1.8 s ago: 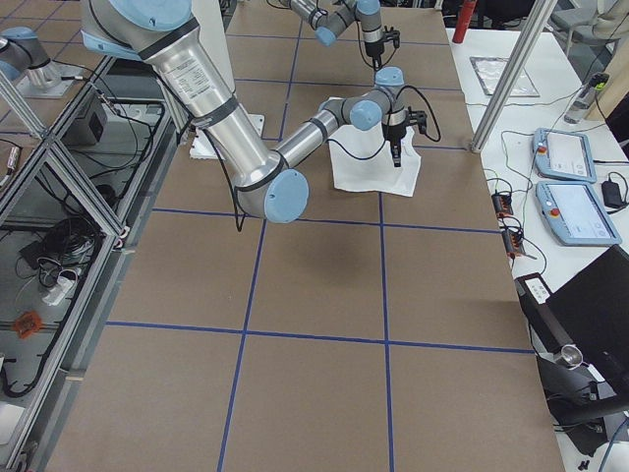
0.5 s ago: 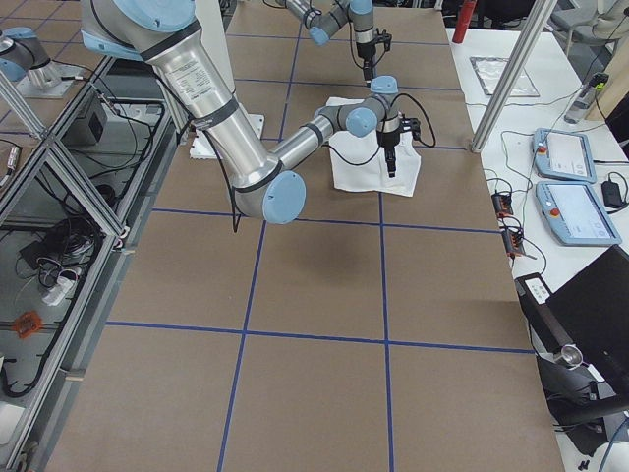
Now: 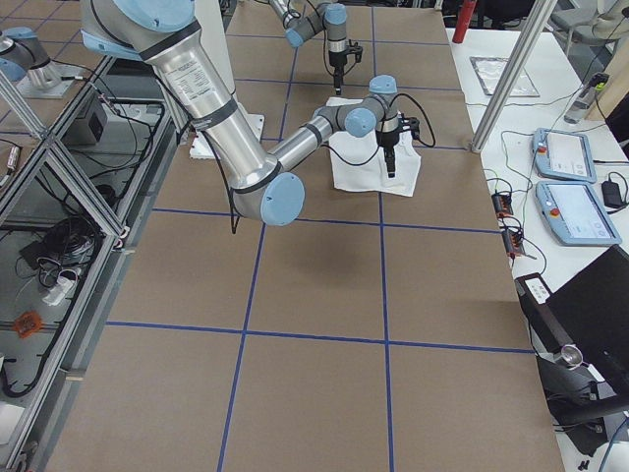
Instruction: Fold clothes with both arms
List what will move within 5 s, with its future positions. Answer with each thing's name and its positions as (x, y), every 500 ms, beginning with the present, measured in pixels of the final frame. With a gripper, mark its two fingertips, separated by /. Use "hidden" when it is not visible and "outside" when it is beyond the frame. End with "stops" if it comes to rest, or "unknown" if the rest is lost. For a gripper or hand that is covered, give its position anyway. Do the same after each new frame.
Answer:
white garment: (372, 147) (372, 147) (372, 147) (369, 142) (371, 132) (380, 120) (385, 112) stops
robot's left gripper: (342, 85)/(340, 95) (332, 98)/(331, 105) (330, 102)/(330, 103) (337, 97)/(337, 97) (367, 79)/(367, 80) (403, 73)/(402, 73) (405, 66)/(404, 70) (401, 58)/(398, 69) stops
robot's right gripper: (389, 161)/(391, 177) (389, 161)/(391, 177) (389, 161)/(391, 177) (389, 161)/(391, 177) (388, 160)/(390, 175) (387, 157)/(389, 173) (382, 153)/(384, 169) (382, 139)/(381, 154) (385, 133)/(385, 146) stops

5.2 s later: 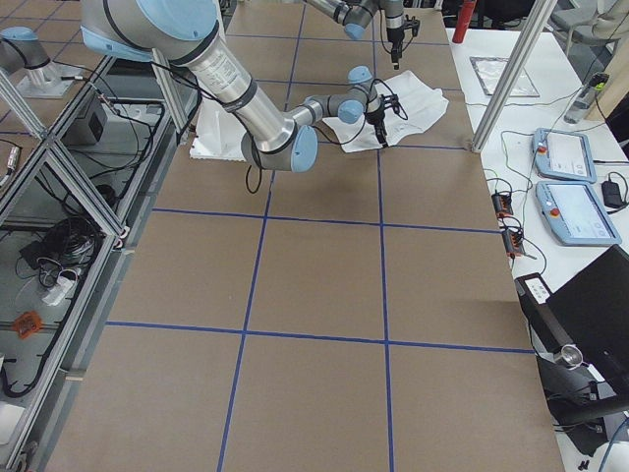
white garment: (385, 112) (385, 112) (385, 111) (381, 118) (373, 130) (366, 141) (362, 147) stops
robot's right gripper: (385, 136)/(386, 147) (385, 138)/(386, 147) (386, 141)/(386, 142) (378, 148)/(378, 149) (349, 161)/(349, 162) (332, 165)/(332, 165) (331, 161)/(331, 168) (350, 146)/(350, 159) (375, 135)/(375, 146) (380, 138)/(381, 148) (379, 143)/(381, 153)

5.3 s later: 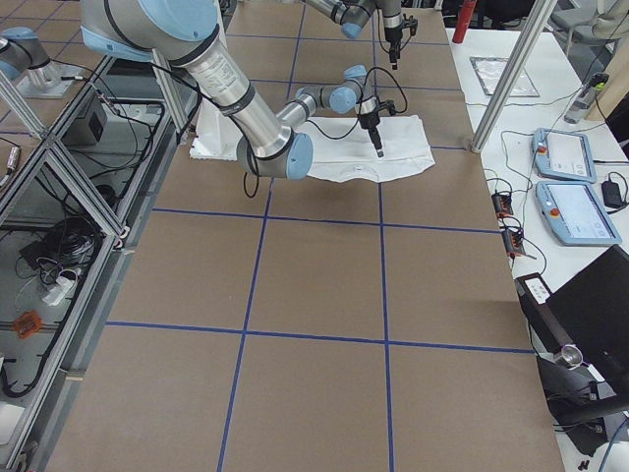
robot's right gripper: (378, 148)/(381, 157) (379, 163)/(385, 169) (383, 178)/(392, 185) (376, 159)/(383, 169) (349, 145)/(350, 156) (328, 147)/(329, 155) (331, 147)/(332, 155) (334, 152)/(334, 160) (332, 160)/(333, 167) (323, 171)/(325, 175) (316, 178)/(320, 181)

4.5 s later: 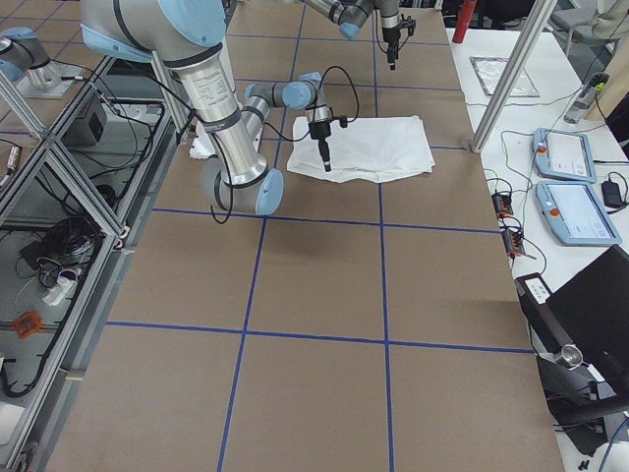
robot's left gripper: (396, 61)/(393, 71) (396, 61)/(393, 71) (384, 61)/(382, 70) (349, 72)/(348, 78) (322, 93)/(322, 100) (304, 109)/(305, 119) (303, 118)/(304, 125) stops
robot's right gripper: (324, 171)/(326, 175) (316, 178)/(320, 182) (320, 155)/(324, 165) (317, 147)/(320, 162) (317, 152)/(318, 170) (317, 155)/(317, 172) (317, 157)/(317, 174) (317, 158)/(317, 175) (317, 158)/(315, 175) (312, 152)/(302, 168) (305, 158)/(291, 169)

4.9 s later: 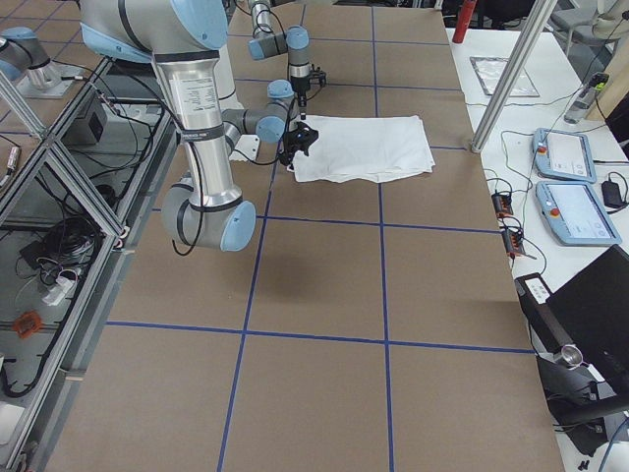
white garment: (362, 148) (362, 148) (362, 148) (362, 148) (362, 148) (362, 148) (352, 146) (335, 142) (337, 142) (339, 143) (342, 144)
robot's left gripper: (304, 120)/(304, 120) (304, 120)/(304, 120) (303, 120)/(303, 120) (303, 120)/(303, 120) (303, 120)/(303, 120) (303, 120)/(303, 120) (302, 117)/(302, 117) (291, 97)/(291, 97) (291, 78)/(291, 78) (320, 80)/(320, 80) (347, 87)/(347, 87)
robot's right gripper: (306, 156)/(293, 169) (301, 160)/(287, 170) (300, 160)/(286, 169) (301, 161)/(287, 170) (301, 162)/(288, 170) (296, 165)/(294, 166) (296, 158)/(295, 159) (278, 131)/(276, 132) (275, 113)/(274, 114) (310, 119)/(308, 120) (344, 125)/(343, 126)

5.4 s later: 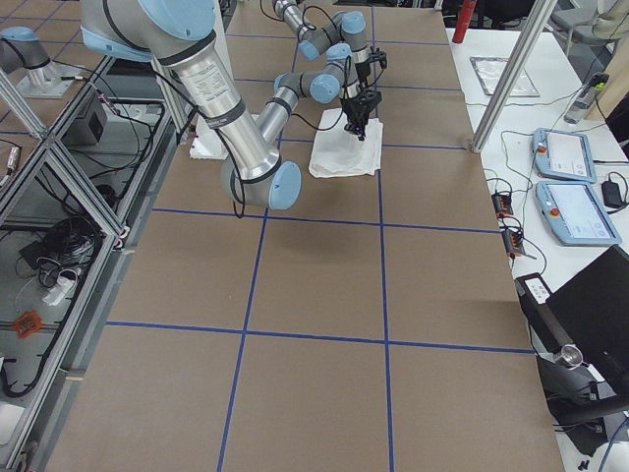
robot's left gripper: (366, 105)/(366, 105) (373, 117)/(373, 117) (372, 113)/(373, 117) (357, 109)/(357, 118) (365, 119)/(366, 131) (391, 111)/(395, 124) (394, 107)/(398, 119) (389, 97)/(391, 107) (388, 95)/(390, 106) (387, 94)/(388, 104) (373, 70)/(370, 79)
robot's right gripper: (363, 139)/(362, 140) (368, 150)/(367, 151) (372, 146)/(367, 154) (374, 140)/(366, 154) (374, 140)/(366, 154) (374, 141)/(365, 156) (370, 146)/(362, 162) (360, 154)/(354, 169) (359, 169)/(355, 182) (365, 174)/(364, 187) (361, 186)/(364, 202)

